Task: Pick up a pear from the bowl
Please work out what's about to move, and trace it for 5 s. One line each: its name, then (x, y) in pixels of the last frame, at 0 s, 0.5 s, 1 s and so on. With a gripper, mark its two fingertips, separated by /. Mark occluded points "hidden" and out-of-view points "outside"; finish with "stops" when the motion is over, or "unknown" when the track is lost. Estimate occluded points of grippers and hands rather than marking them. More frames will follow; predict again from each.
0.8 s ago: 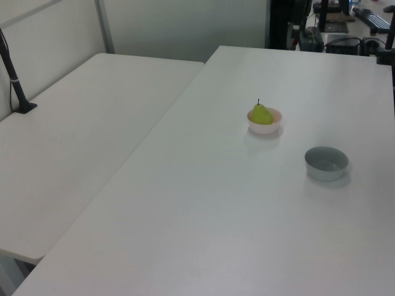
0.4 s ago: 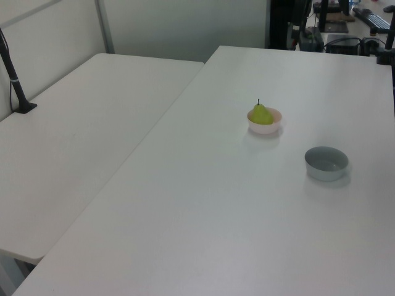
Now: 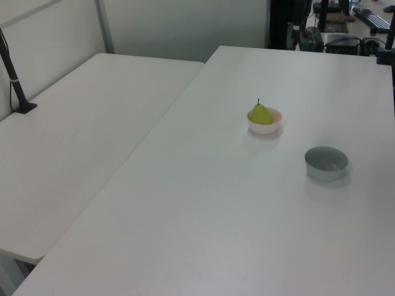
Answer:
green pear: (261, 116) (261, 116) (261, 116) (261, 116) (261, 116) (262, 116) (265, 106) (275, 79) (292, 50) (313, 34) (320, 47)
gripper: (301, 31)/(295, 39) (299, 30)/(303, 40) (287, 52)/(293, 62) (271, 81)/(274, 94) (262, 105)/(264, 119) (260, 112)/(261, 121) (262, 107)/(262, 115) (275, 71)/(275, 78) (293, 42)/(293, 47) (313, 25)/(315, 29) (316, 41)/(317, 46)

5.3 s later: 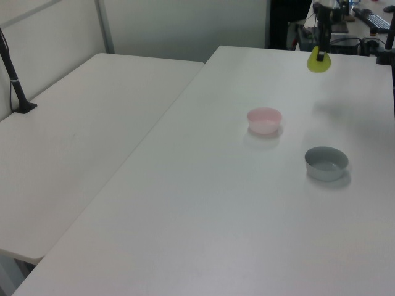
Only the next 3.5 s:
green pear: (319, 60) (320, 75) (316, 88) stops
gripper: (320, 55)/(320, 61) (320, 71)/(319, 77) (316, 83)/(316, 89) (317, 78)/(316, 88) (320, 63)/(318, 74) (320, 39)/(317, 47) (323, 20)/(316, 27) (316, 17)/(308, 24)

